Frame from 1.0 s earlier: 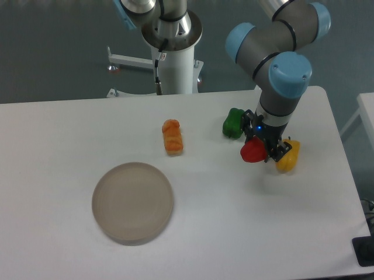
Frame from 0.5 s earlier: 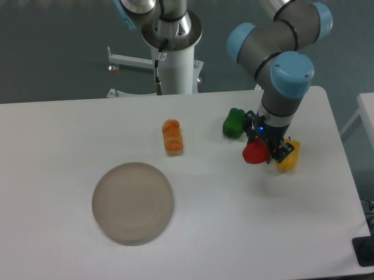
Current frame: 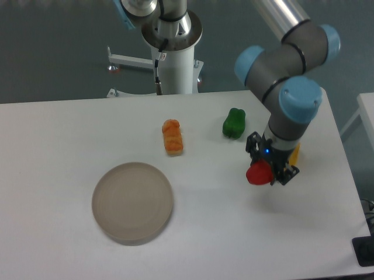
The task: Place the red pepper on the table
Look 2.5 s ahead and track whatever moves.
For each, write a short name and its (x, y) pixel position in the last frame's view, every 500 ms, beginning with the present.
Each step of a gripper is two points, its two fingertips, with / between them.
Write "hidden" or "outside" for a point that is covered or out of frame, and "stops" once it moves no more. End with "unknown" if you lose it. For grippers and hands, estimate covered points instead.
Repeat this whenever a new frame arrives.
red bell pepper: (260, 172) (251, 203) (244, 208) (243, 212) stops
gripper: (265, 176)/(260, 172) (256, 210)/(252, 206) (250, 215)/(241, 206) (259, 213)/(234, 191) (257, 181)/(231, 159) (258, 162)/(237, 136)

